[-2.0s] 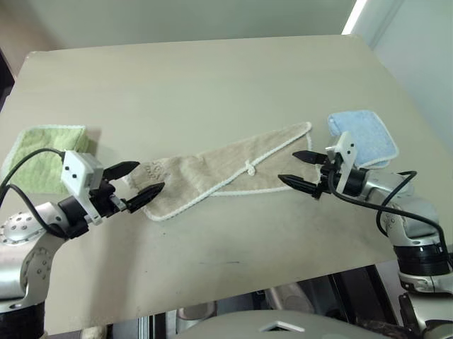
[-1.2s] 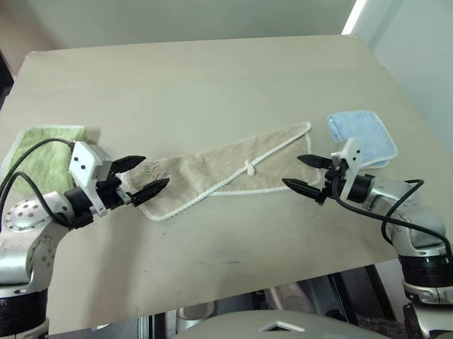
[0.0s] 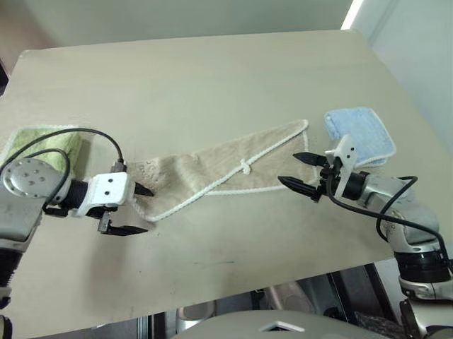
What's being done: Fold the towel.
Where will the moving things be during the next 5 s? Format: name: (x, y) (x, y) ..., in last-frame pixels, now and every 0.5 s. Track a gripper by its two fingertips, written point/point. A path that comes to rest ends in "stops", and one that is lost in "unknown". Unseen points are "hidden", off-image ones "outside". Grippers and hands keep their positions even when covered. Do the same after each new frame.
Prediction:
beige towel: (220, 170) (219, 170) (215, 169) (206, 171) (203, 171) (202, 172) (202, 172) (210, 164) (210, 116) (191, 103) (191, 153)
left gripper: (154, 195)/(149, 230) (157, 209)/(152, 227) (150, 215)/(148, 218) (138, 217)/(136, 221) (135, 219)/(133, 223) (134, 219)/(133, 223) (134, 219)/(132, 223) (137, 167)/(136, 170) (97, 62)/(97, 65) (62, 80)/(61, 83) (74, 138)/(73, 141)
right gripper: (292, 155)/(277, 177) (295, 155)/(280, 177) (298, 148)/(281, 171) (307, 123)/(291, 150) (302, 105)/(290, 135) (293, 105)/(286, 135) (285, 117)/(285, 126) (296, 117)/(297, 120) (323, 81)/(323, 85) (323, 101)/(323, 104) (303, 161)/(303, 166)

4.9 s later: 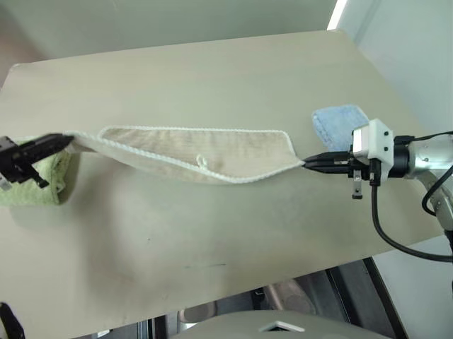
left gripper: (74, 136)/(74, 139) (74, 145)/(73, 148) (97, 121)/(97, 123) (106, 125)/(106, 128) (109, 127)/(109, 130) (111, 129)/(111, 131) (112, 130)/(112, 132) (110, 130)/(113, 134) (109, 131)/(114, 135) (99, 129)/(115, 140) (85, 122)/(116, 140)
right gripper: (302, 161)/(302, 166) (304, 162)/(304, 166) (297, 131)/(295, 135) (296, 131)/(295, 135) (296, 131)/(295, 135) (296, 132)/(295, 136) (297, 133)/(295, 136) (297, 132)/(295, 136) (297, 132)/(295, 136) (300, 126)/(295, 141) (304, 121)/(295, 146)

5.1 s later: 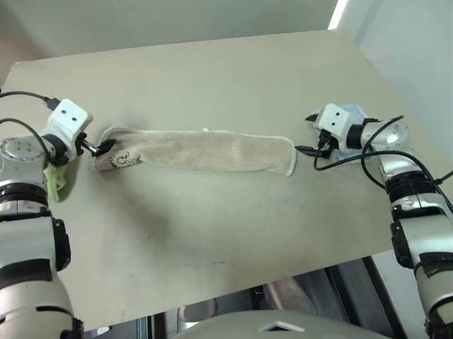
left gripper: (82, 121)/(116, 140) (74, 115)/(110, 134) (65, 110)/(103, 129) (55, 104)/(96, 124) (68, 114)/(102, 131) (78, 116)/(109, 131) (87, 114)/(118, 131) (137, 129)/(161, 150) (138, 131)/(161, 151) (151, 138)/(173, 159) (152, 139)/(173, 159)
right gripper: (305, 119)/(294, 147) (306, 117)/(295, 147) (307, 117)/(296, 147) (308, 116)/(297, 148) (293, 141)/(281, 170) (287, 148)/(273, 176) (290, 145)/(275, 173) (290, 156)/(274, 176) (289, 158)/(273, 177) (272, 168)/(276, 174) (271, 167)/(279, 176)

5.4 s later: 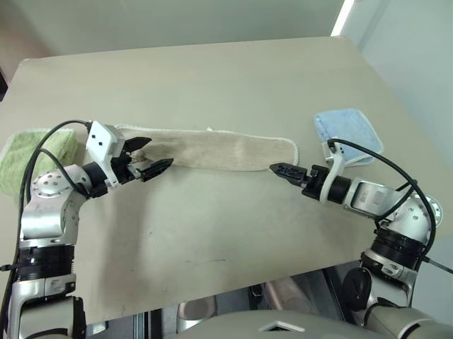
beige towel: (201, 149) (199, 149) (198, 150) (196, 150) (197, 150) (199, 149) (247, 144) (243, 145) (230, 146) stops
left gripper: (152, 139)/(173, 159) (153, 139)/(175, 159) (153, 140)/(175, 159) (154, 140)/(176, 160) (155, 140)/(177, 160) (155, 140)/(177, 160) (156, 139)/(178, 159) (158, 138)/(180, 158) (160, 138)/(182, 158) stops
right gripper: (270, 166)/(282, 177) (269, 164)/(281, 179) (268, 160)/(279, 177) (268, 154)/(277, 175) (276, 157)/(283, 171) (284, 159)/(289, 167) (336, 131)/(339, 137) (296, 132)/(299, 136) (257, 139)/(259, 142) (251, 139)/(242, 150) (268, 116)/(249, 132)

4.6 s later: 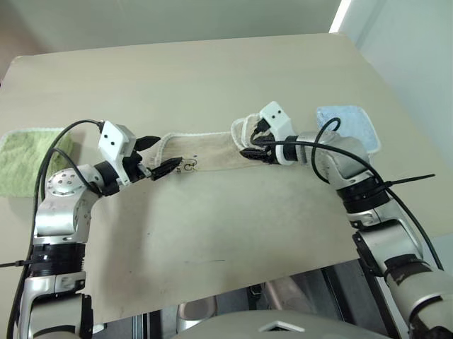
left gripper: (161, 138)/(183, 158) (161, 141)/(183, 161) (161, 153)/(183, 164) (168, 166)/(179, 173) (177, 150)/(174, 169) (183, 149)/(177, 170) (176, 167)/(174, 179) (180, 163)/(178, 174) (183, 159)/(182, 169) (187, 154)/(186, 158) (191, 136)/(191, 141)
right gripper: (251, 138)/(239, 152) (272, 110)/(252, 127) (261, 136)/(261, 138) (254, 127)/(254, 129) (245, 90)/(245, 93) (247, 82)/(247, 85) (247, 84)/(247, 86) (246, 85)/(246, 88) (245, 86)/(245, 89) (246, 99)/(246, 102) (250, 130)/(250, 133)

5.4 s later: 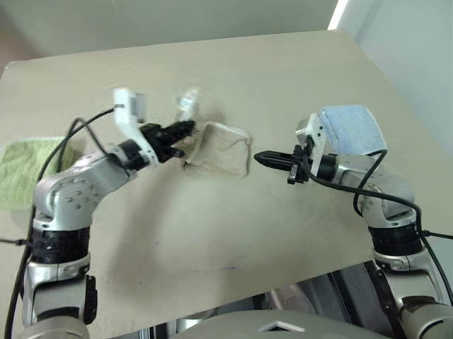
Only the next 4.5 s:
beige towel: (211, 143) (216, 143) (218, 145) (219, 146) (219, 148) (219, 148) (217, 147) (216, 146) (240, 135) (338, 98)
left gripper: (195, 122)/(195, 126) (212, 130)/(212, 133) (212, 129)/(212, 132) (217, 136)/(217, 138) (214, 145)/(214, 147) (179, 122)/(179, 125) (179, 123)/(179, 126) (179, 124)/(179, 127) (180, 125)/(180, 128) (184, 125)/(184, 128)
right gripper: (254, 155)/(254, 157) (249, 148)/(249, 151) (242, 140)/(242, 142) (234, 141)/(234, 143) (238, 149)/(238, 152) (246, 134)/(246, 138) (240, 138)/(241, 142) (234, 142)/(237, 146) (255, 131)/(258, 135) (355, 94)/(357, 100)

